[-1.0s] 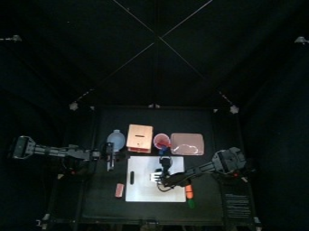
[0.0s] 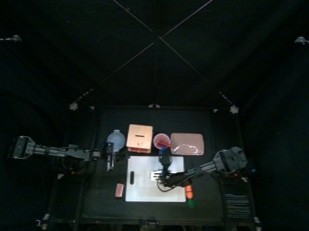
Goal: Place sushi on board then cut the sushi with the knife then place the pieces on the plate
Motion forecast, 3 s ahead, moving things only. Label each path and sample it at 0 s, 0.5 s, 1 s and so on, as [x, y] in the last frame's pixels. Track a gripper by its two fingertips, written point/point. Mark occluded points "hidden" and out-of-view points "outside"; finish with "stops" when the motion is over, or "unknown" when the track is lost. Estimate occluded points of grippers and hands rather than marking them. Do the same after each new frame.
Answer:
robot's left gripper: [128, 157]/[128, 157] [129, 156]/[129, 157] [129, 153]/[129, 153] [129, 152]/[129, 152] stops
robot's right gripper: [157, 173]/[167, 172] [158, 170]/[167, 164] [166, 154]/[171, 144] [169, 150]/[171, 140] [168, 147]/[169, 137] [167, 146]/[167, 136] [168, 142]/[168, 133]

